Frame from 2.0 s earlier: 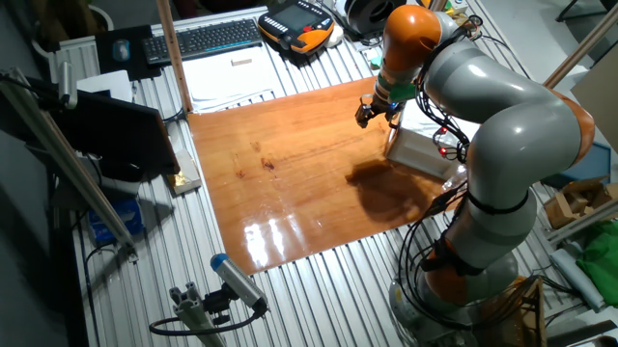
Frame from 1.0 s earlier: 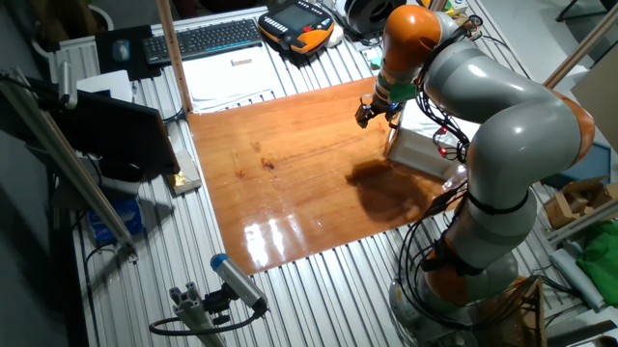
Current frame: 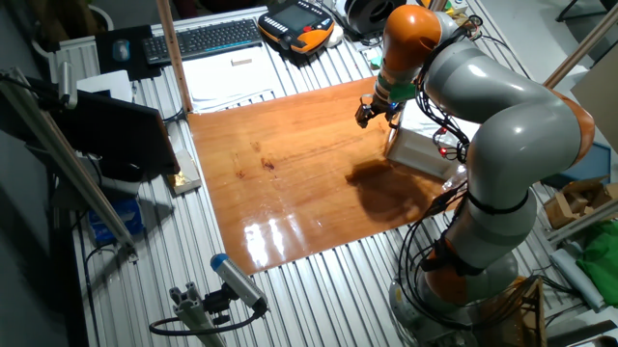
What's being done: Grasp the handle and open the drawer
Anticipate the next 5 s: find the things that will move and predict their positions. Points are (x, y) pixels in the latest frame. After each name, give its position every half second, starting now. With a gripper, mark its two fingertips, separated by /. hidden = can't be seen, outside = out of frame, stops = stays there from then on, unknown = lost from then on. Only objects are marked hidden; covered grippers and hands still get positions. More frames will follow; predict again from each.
gripper: (360, 125)/(385, 119) (364, 125)/(381, 122) (369, 125)/(374, 124) (373, 124)/(373, 124) (376, 121)/(376, 121) (380, 118)/(380, 118) (383, 116)/(383, 116) stops

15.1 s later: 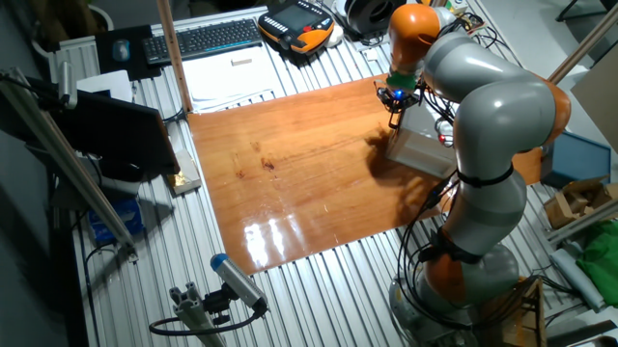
gripper: (390, 110)/(391, 111) (389, 110)/(390, 110) (387, 109)/(389, 109) (386, 109)/(387, 109) (385, 109)/(386, 109) (383, 109)/(385, 110) (382, 109)/(384, 110) (382, 109)/(383, 109) stops

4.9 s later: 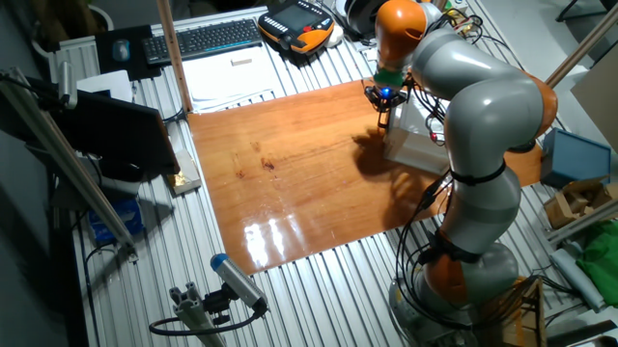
gripper: (378, 110)/(379, 110) (376, 109)/(378, 110) (375, 110)/(377, 110) (374, 109)/(375, 110) (373, 109)/(374, 109) (371, 109)/(373, 109) (370, 109)/(371, 110) (368, 110)/(369, 110) stops

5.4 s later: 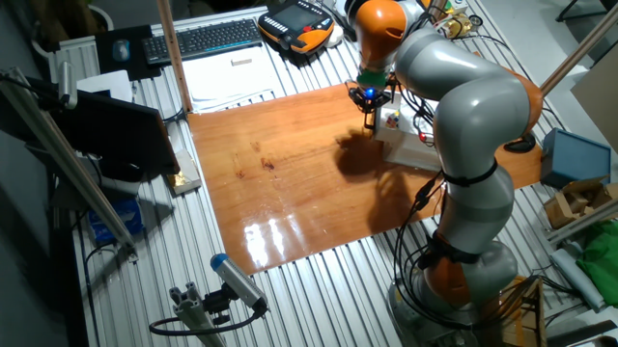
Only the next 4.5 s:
white drawer with black handle: (408, 123) (407, 123) (406, 123) (405, 123) (403, 123) (402, 123) (400, 123) (399, 123) stops
Rubik's cube: (397, 120) (395, 120) (394, 120) (393, 120) (392, 120) (390, 120) (388, 120) stops
gripper: (363, 111)/(364, 111) (362, 111)/(363, 111) (360, 110)/(362, 111) (359, 111)/(360, 111) (358, 111)/(359, 111) (356, 112)/(357, 112) (354, 112)/(355, 112) (353, 112)/(354, 112) stops

